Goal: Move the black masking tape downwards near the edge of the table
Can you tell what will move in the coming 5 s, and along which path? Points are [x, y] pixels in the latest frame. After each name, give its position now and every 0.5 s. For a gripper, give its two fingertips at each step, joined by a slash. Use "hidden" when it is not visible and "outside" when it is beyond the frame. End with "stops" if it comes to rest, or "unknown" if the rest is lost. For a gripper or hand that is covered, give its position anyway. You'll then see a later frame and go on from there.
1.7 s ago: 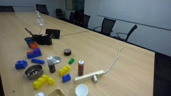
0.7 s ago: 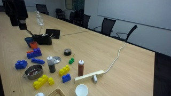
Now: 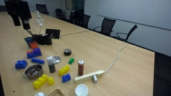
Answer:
gripper: [28, 29]/[19, 26] [48, 29]/[38, 26] [56, 34]/[48, 30] [56, 33]/[48, 30] [62, 38]/[55, 34] [67, 43]/[60, 40] [67, 42]/[60, 40] [69, 43]/[63, 40] [72, 46]/[66, 43] [72, 50]/[66, 47] [72, 53]/[67, 50]

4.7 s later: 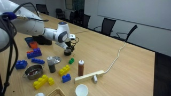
black masking tape roll: [68, 52] [68, 52] [68, 52] [68, 50] [70, 44] [74, 39] [79, 38] [77, 39] [73, 40] [67, 41] [66, 41]
gripper: [72, 52]/[67, 49] [73, 54]/[67, 51] [72, 52]/[69, 51] [71, 52]/[71, 52] [72, 46]/[72, 46] [77, 39]/[76, 39] [81, 39]/[80, 39] [78, 41]/[78, 41] [73, 41]/[73, 41] [65, 43]/[65, 43] [66, 44]/[66, 43]

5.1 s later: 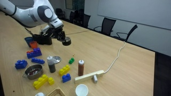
black masking tape roll: [67, 41] [62, 42] [58, 43] [53, 44] [47, 49] [44, 50] [37, 55] [25, 60] [17, 65] [12, 71] [10, 74]
gripper: [66, 44]/[66, 43] [65, 44]/[65, 44] [62, 43]/[62, 42] [51, 47]/[51, 46] [44, 52]/[44, 51] [44, 52]/[45, 51] [37, 56]/[37, 56] [24, 62]/[24, 61] [16, 67]/[16, 66] [13, 74]/[13, 73] [14, 76]/[14, 75]

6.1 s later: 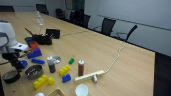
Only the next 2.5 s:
gripper: [20, 72]/[14, 66] [23, 66]/[18, 60] [27, 62]/[27, 56] [25, 68]/[33, 59] [14, 77]/[30, 67] [13, 78]/[30, 67]

